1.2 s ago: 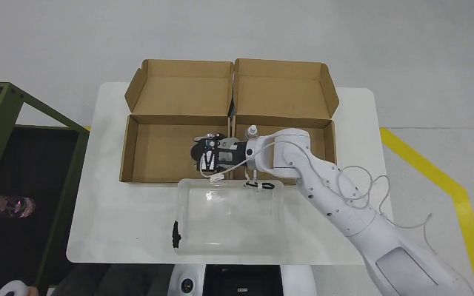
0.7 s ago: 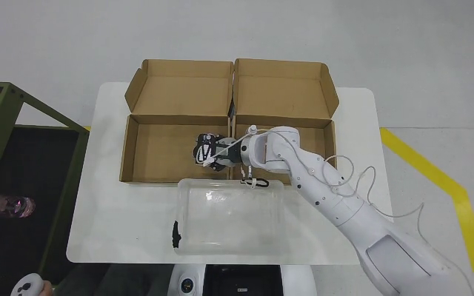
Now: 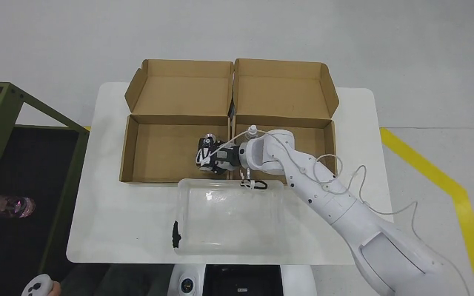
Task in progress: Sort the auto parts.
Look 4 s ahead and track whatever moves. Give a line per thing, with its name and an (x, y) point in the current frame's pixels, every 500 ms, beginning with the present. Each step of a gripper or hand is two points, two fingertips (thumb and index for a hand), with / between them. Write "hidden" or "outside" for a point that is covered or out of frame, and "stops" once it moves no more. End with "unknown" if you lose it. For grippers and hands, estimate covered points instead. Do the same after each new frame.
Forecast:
human hand: (53, 293)/(57, 283) (53, 293)/(57, 283) (45, 293)/(50, 286) (32, 295)/(35, 290) outside outside outside outside outside
robot's right gripper: (201, 169)/(203, 150) (201, 170)/(204, 150) (199, 172)/(201, 149) (192, 170)/(194, 138) (198, 178)/(202, 140) (230, 187)/(241, 146) (265, 189)/(288, 148) (296, 197)/(332, 157) (311, 201)/(350, 164)

